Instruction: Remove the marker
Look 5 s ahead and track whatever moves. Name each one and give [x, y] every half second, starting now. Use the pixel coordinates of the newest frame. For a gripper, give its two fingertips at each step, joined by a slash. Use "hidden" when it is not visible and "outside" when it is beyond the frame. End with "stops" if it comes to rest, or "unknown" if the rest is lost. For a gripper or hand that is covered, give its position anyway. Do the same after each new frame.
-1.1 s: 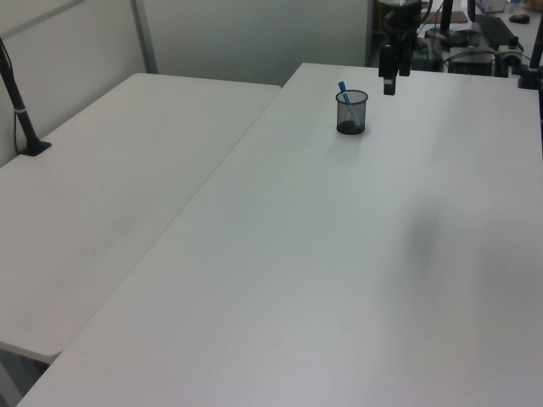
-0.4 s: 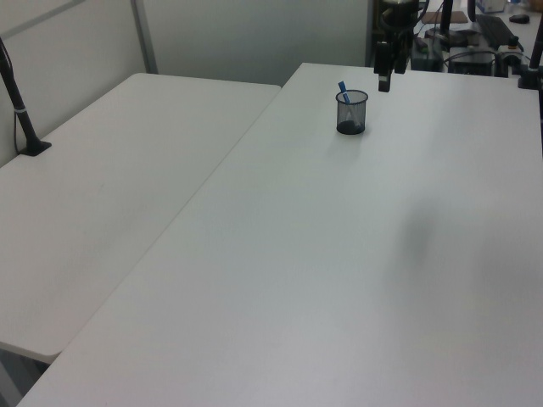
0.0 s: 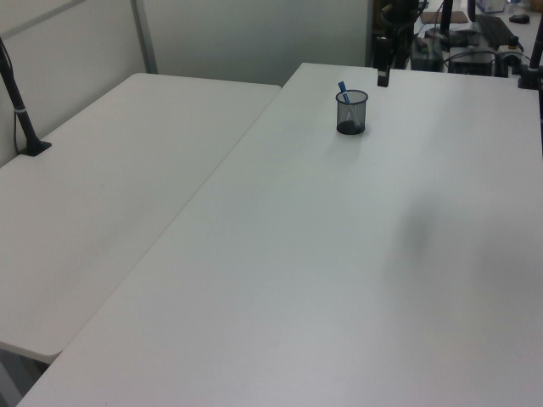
blue and white marker: [350, 104] [350, 104] [350, 104] [350, 104] [350, 104] [350, 104] [350, 104] [346, 85] [350, 73] [356, 97] [350, 136]
gripper: [399, 69]/[383, 85] [389, 55]/[369, 68] [374, 57]/[353, 68] [361, 67]/[340, 77] [355, 74]/[335, 83] [346, 87]/[336, 91] [342, 88]/[338, 90] [337, 64]/[333, 66] [339, 51]/[335, 53] [338, 77]/[335, 80] [329, 125]/[327, 129]

